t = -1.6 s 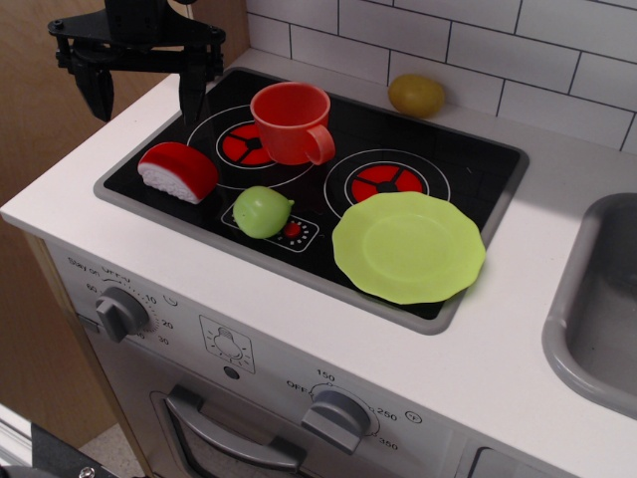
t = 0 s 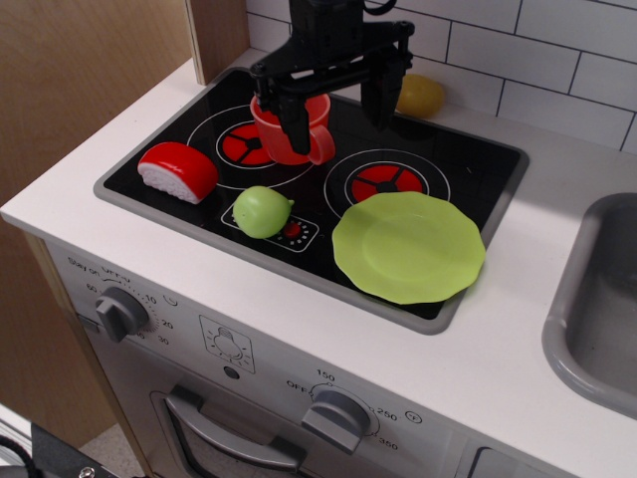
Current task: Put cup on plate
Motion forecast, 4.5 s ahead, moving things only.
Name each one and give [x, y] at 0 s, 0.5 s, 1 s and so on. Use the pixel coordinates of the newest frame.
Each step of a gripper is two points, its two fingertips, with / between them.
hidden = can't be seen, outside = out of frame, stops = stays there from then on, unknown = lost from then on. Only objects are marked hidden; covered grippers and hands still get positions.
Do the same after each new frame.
red plastic cup: [293, 123] [293, 123] [293, 123] [293, 120] [307, 115] [344, 124] [375, 183] [389, 217] stops
black robot gripper: [303, 154]/[380, 130] [309, 162]/[381, 138] [319, 165]/[378, 144] [322, 166]/[357, 153] [334, 168]/[359, 160] [371, 180]/[400, 171] [397, 236]/[434, 228] [401, 260]/[457, 249] [381, 243]/[488, 221] [320, 153]/[412, 133]

